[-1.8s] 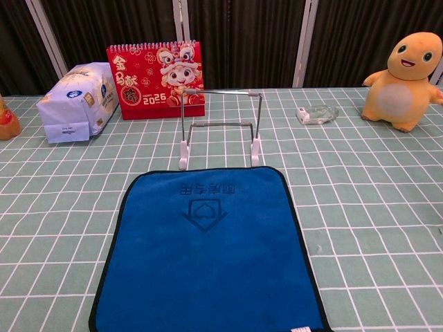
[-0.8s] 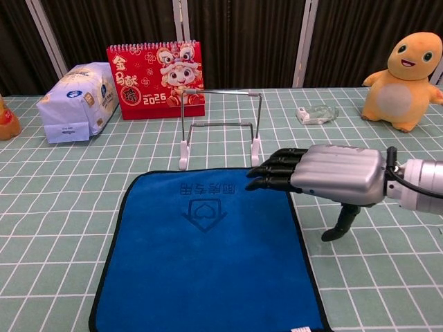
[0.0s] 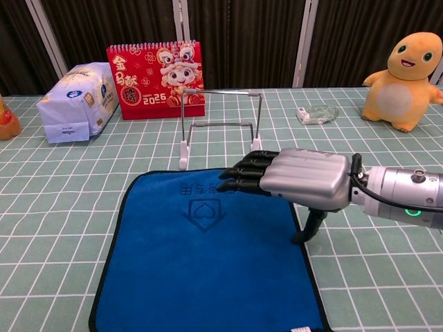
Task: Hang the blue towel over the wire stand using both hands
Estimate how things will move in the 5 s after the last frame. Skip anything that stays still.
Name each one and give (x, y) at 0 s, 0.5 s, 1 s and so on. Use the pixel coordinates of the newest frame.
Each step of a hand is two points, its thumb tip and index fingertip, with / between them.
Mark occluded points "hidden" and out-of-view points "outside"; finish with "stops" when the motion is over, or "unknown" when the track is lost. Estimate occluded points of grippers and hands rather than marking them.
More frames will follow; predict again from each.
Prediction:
blue towel: (208, 250) (208, 250) (207, 250) (205, 250) (201, 250) stops
left robot hand: outside outside outside outside outside outside (46, 197)/(74, 170) (70, 213)/(97, 188) (103, 231)/(129, 210) (121, 235)/(144, 220) (128, 228)/(145, 219)
right robot hand: (292, 241)/(217, 190) (300, 240)/(223, 192) (305, 240)/(228, 193) (285, 236)/(224, 199) (267, 226)/(243, 215) (260, 219)/(250, 218) (260, 213)/(250, 212) (260, 208)/(251, 207) stops

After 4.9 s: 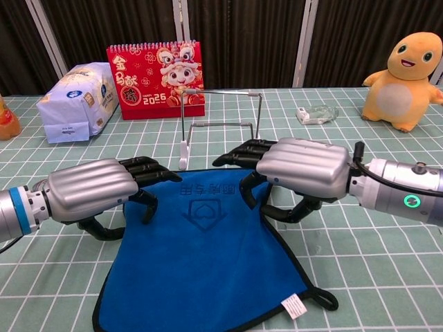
blue towel: (201, 249) (202, 243) (201, 186) (197, 113) (194, 73) (190, 43) (199, 52) (210, 87) (212, 103) (215, 114) (214, 119)
left robot hand: (127, 232)/(145, 222) (129, 212)/(141, 205) (122, 145)/(136, 133) (121, 67)/(136, 52) (130, 26)/(140, 8) (130, 0)/(143, 0) (133, 16)/(147, 11) (137, 54)/(150, 38) (135, 80)/(146, 66) (138, 94)/(149, 80) (138, 98)/(149, 84)
right robot hand: (262, 209)/(253, 208) (261, 190)/(250, 189) (249, 120)/(236, 115) (246, 44)/(234, 37) (244, 13)/(234, 3) (244, 0)/(233, 0) (255, 12)/(245, 9) (271, 43)/(263, 33) (279, 66)/(272, 56) (281, 75)/(274, 66) (281, 83)/(274, 74)

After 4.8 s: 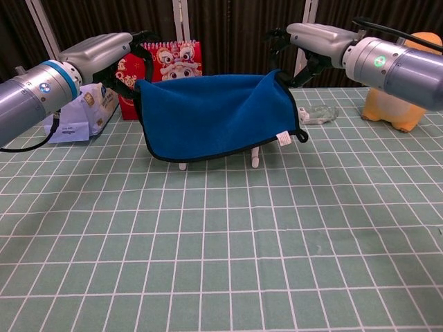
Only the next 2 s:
blue towel: (215, 116) (213, 122) (212, 128) stops
left robot hand: (138, 96)/(148, 82) (138, 100)/(150, 86) (136, 109)/(154, 41) (75, 108)/(93, 38) (13, 111)/(28, 22)
right robot hand: (281, 77)/(273, 68) (282, 91)/(274, 82) (288, 106)/(258, 41) (334, 100)/(300, 22) (425, 100)/(389, 6)

